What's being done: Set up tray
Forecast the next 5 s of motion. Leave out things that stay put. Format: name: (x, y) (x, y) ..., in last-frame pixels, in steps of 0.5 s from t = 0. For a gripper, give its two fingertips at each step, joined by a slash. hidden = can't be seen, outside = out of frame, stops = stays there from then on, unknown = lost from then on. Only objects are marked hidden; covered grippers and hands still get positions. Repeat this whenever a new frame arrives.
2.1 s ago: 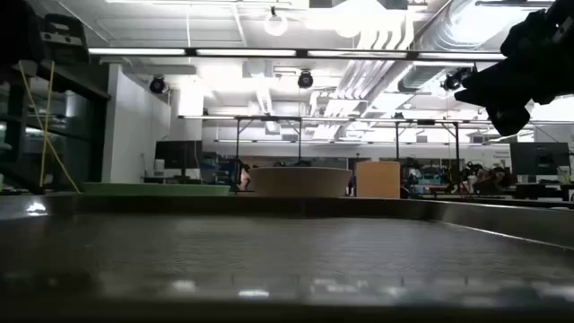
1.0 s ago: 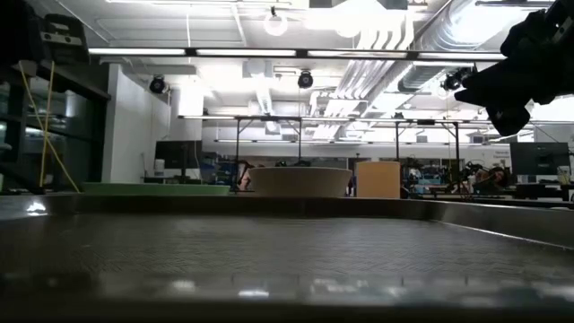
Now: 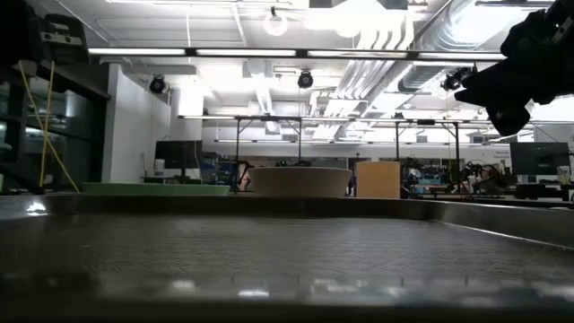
robot's left gripper: outside outside outside outside (43, 1)/outside stops
robot's right gripper: (463, 87)/(459, 95) (463, 87)/(459, 95) (455, 61)/(452, 70) (453, 27)/(450, 36) (456, 22)/(455, 31) (457, 18)/(457, 26) outside outside outside outside (377, 42)/(380, 45)

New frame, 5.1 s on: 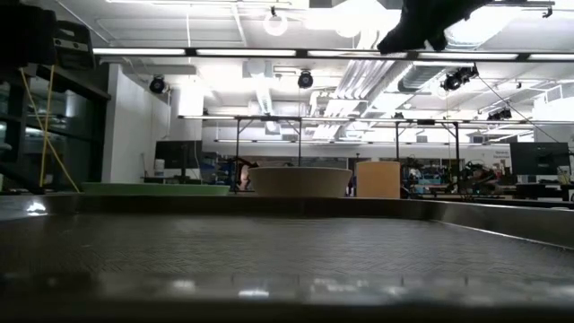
robot's right gripper: (375, 52)/(378, 55) (370, 74)/(372, 75) (370, 105)/(372, 107) (379, 136)/(379, 137) (384, 140)/(383, 141) (386, 157)/(383, 156) (385, 167)/(383, 166) stops

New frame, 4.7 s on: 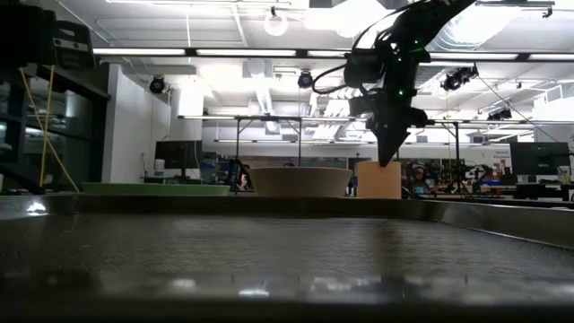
orange mug: (378, 182) (380, 182) (383, 182) (370, 161) (370, 148) (367, 134) (364, 120) (358, 105) (350, 88) (344, 75) (324, 61)
robot's left gripper: (43, 0)/outside (43, 0)/outside (43, 1)/outside (43, 1)/outside (43, 1)/outside (62, 2)/outside outside (60, 7)/(46, 2) outside outside outside
robot's right gripper: (382, 167)/(381, 167) (382, 167)/(382, 167) (385, 167)/(385, 167) (374, 141)/(374, 141) (373, 127)/(373, 127) (374, 115)/(374, 115) (372, 98)/(372, 98) (366, 77)/(366, 77) (356, 54)/(356, 54) (354, 43)/(354, 43) (334, 23)/(334, 23)

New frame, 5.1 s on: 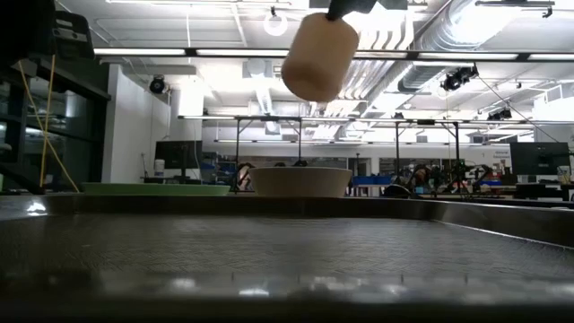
orange mug: (319, 57) (291, 32) (240, 16) (210, 7) (196, 1) (198, 100) (307, 139) (323, 144) stops
robot's left gripper: outside outside outside outside outside (79, 5)/outside (86, 11)/(74, 5) (86, 11)/(75, 5) (85, 15)/(74, 9) (84, 21)/(73, 15) (80, 18)/(68, 12)
robot's right gripper: (329, 19)/(329, 19) outside outside outside outside outside outside outside outside outside outside

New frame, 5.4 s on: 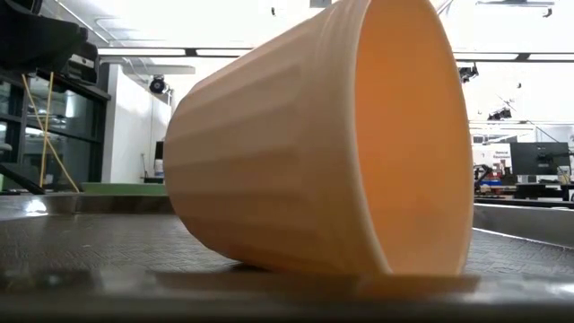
orange mug: (323, 144) (323, 144) (323, 144) (323, 144) (323, 144) (323, 144) (313, 143) (298, 141) (262, 139) (221, 136) (285, 115)
robot's right gripper: outside outside outside outside outside (544, 22)/(451, 58) (463, 33)/(400, 58) (405, 81)/(363, 88) (361, 114)/(337, 110) (322, 145)/(321, 144) (333, 126)/(333, 126)

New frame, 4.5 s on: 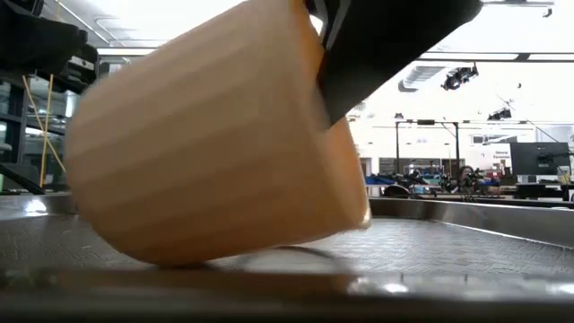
orange mug: (221, 136) (285, 115) (265, 54) (245, 7) (259, 8) (250, 10) (214, 3) (176, 0) (142, 0) (124, 0) (124, 0)
robot's left gripper: (80, 23)/(68, 17) (80, 23)/(68, 17) (80, 22)/(68, 16) (81, 8)/outside (81, 6)/outside (82, 8)/outside (83, 1)/outside outside (89, 3)/outside (83, 16)/(80, 2) (96, 1)/outside
robot's right gripper: (322, 145)/(321, 144) (333, 126)/(333, 126) (331, 89)/(331, 89) (275, 2)/(275, 2) (276, 13)/(276, 13) (257, 11)/(257, 11) outside outside outside outside outside

